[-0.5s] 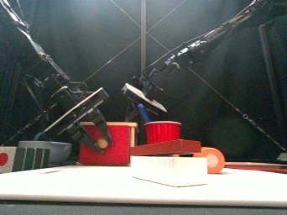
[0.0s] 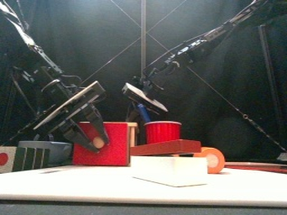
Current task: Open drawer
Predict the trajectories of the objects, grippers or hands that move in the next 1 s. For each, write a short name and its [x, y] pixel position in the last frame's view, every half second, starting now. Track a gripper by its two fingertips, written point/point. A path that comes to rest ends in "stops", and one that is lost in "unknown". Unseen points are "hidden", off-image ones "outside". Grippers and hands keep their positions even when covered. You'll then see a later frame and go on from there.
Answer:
left gripper: [97, 152]/[108, 144] [94, 151]/[105, 143] [89, 155]/[112, 136]

